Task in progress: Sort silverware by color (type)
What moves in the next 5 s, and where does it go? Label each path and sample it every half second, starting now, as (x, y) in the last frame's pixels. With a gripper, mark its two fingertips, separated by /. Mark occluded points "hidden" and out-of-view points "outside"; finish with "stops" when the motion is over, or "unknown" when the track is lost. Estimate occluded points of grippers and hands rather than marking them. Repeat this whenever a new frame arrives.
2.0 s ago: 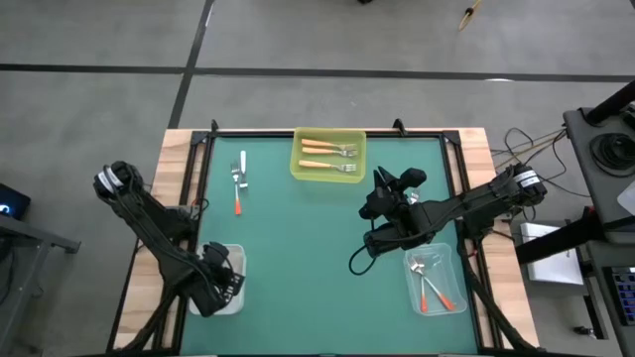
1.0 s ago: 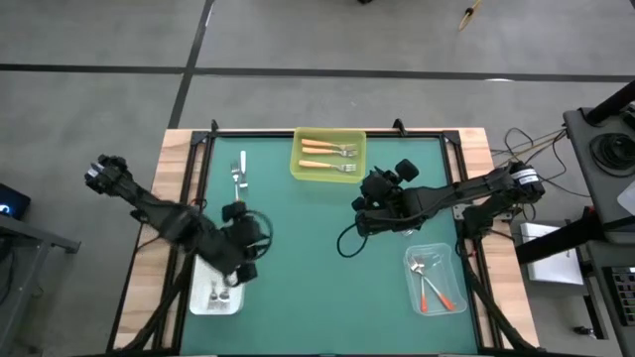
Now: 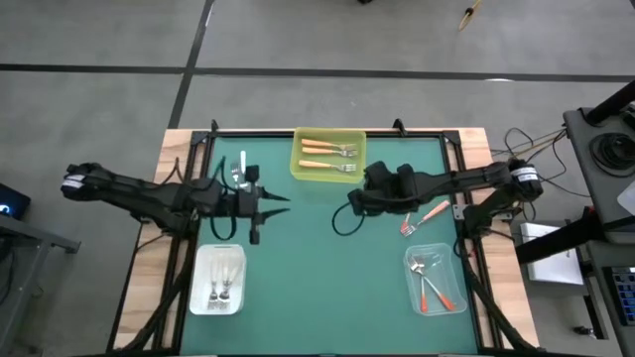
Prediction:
robot's left gripper: (291, 202)/(291, 208) (274, 180)/(275, 186) (270, 180)/(271, 186) stops
robot's right gripper: (371, 179)/(374, 178) (381, 189)/(384, 188) (399, 186)/(402, 185) (398, 184)/(401, 183) (413, 191)/(416, 190) (413, 195)/(416, 194) (411, 199)/(414, 199) (409, 203)/(419, 203) (408, 204)/(417, 205) (410, 205)/(415, 206) (409, 202)/(410, 202)

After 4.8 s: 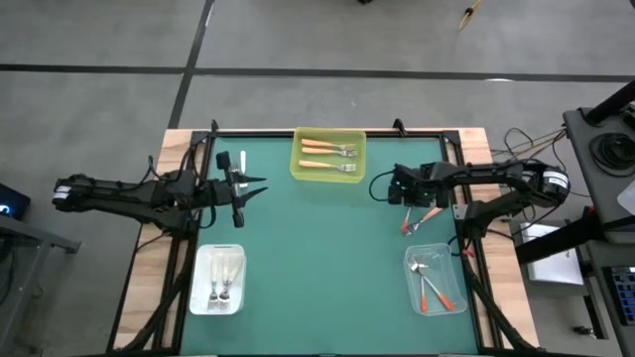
orange-handled fork: (408, 214) (409, 214) (406, 206) (383, 204) (362, 205) (350, 210) (361, 243) (393, 261) hidden hidden hidden
robot's right gripper: (409, 203)/(412, 203) (408, 201)/(408, 201) (405, 194)/(405, 194) (381, 183)/(381, 183) (361, 199)/(361, 199) (346, 197)/(346, 197) (347, 232)/(347, 232) (388, 263)/(388, 263) (419, 264)/(419, 264) (429, 260)/(429, 260) (430, 263)/(430, 263)

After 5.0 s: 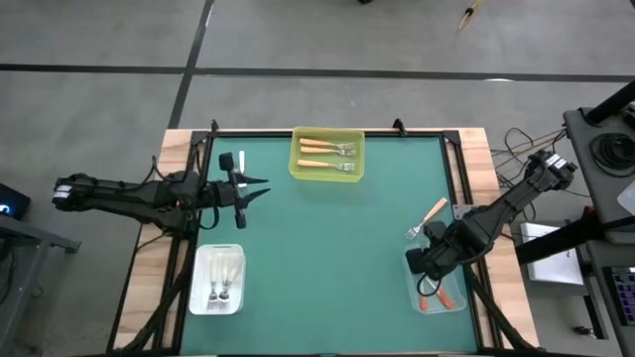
robot's left gripper: (269, 182)/(270, 188) (269, 182)/(270, 188) (269, 182)/(270, 188) (269, 182)/(270, 188) (269, 182)/(270, 188) (269, 182)/(270, 188) (269, 182)/(270, 188) (269, 181)/(270, 187) (269, 185)/(270, 191) (258, 168)/(261, 172) (267, 161)/(270, 165)
robot's right gripper: (430, 263)/(430, 263) (441, 270)/(441, 270) (440, 270)/(440, 270) (439, 270)/(440, 270) (439, 270)/(439, 270) (438, 271)/(438, 271) (435, 271)/(441, 271) (415, 264)/(420, 263) (393, 231)/(396, 228) (391, 213)/(394, 210) (390, 205)/(394, 201)

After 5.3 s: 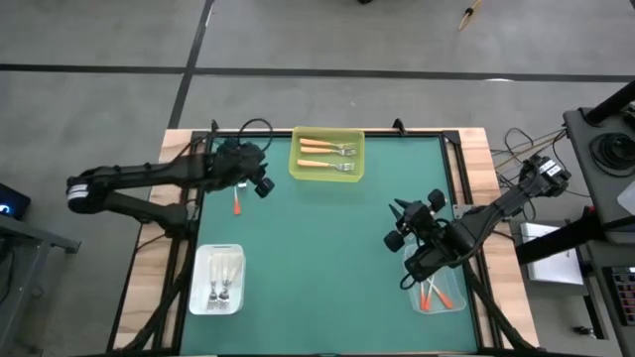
robot's left gripper: (263, 159)/(266, 163) (247, 155)/(251, 158) (242, 161)/(246, 163) (241, 158)/(247, 162) (240, 156)/(247, 159) (241, 158)/(248, 161) (245, 159)/(251, 162) stops

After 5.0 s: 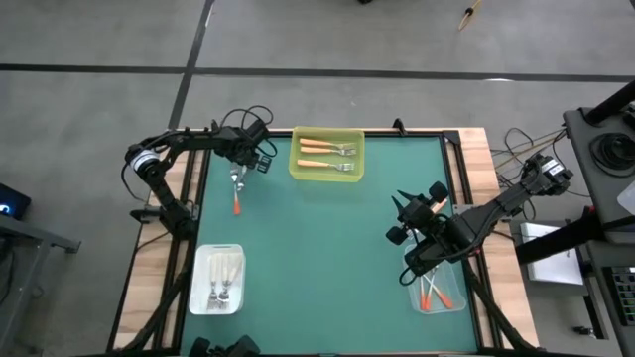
white-handled fork: (243, 173) (243, 173) (245, 173) (250, 174) (254, 169) (275, 178) (291, 209) (294, 225) (295, 224) stops
robot's left gripper: (246, 162)/(250, 164) (248, 162)/(249, 163) (250, 163)/(251, 164) (254, 165)/(254, 165) (260, 159)/(260, 159) (287, 167)/(287, 167) (298, 216)/(298, 216) (297, 230)/(297, 230) (298, 225)/(298, 225) stops
robot's right gripper: (393, 196)/(396, 192) (393, 196)/(397, 192) (393, 197)/(397, 192) (393, 197)/(397, 193) (393, 197)/(397, 193) (389, 199)/(393, 195) (356, 218)/(358, 213) (317, 232)/(320, 221) (302, 231)/(304, 215) (289, 227)/(290, 214) (289, 220)/(290, 218)

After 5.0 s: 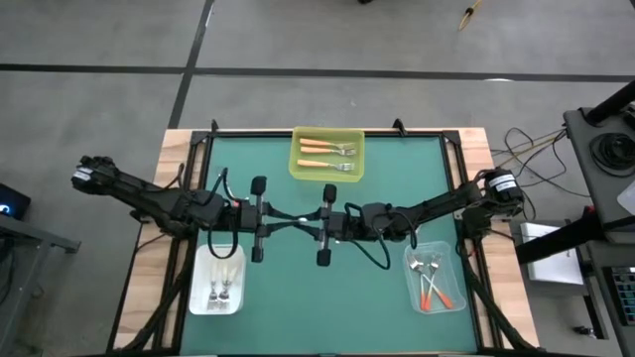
white-handled fork: (296, 219) (295, 215) (278, 219) (251, 229) (235, 243) (231, 259) (231, 264) stops
robot's left gripper: (298, 221)/(298, 222) (276, 208)/(274, 223) (241, 216)/(237, 230) (222, 211)/(217, 223) (214, 207)/(209, 218) stops
robot's right gripper: (289, 220)/(290, 218) (290, 214)/(290, 212) (273, 215)/(273, 214) (247, 226)/(247, 224) (228, 239)/(229, 238) (225, 251)/(225, 250) (227, 258)/(226, 257) (228, 255)/(227, 253) (229, 256)/(228, 253) (229, 258)/(228, 250) (229, 263)/(228, 251)

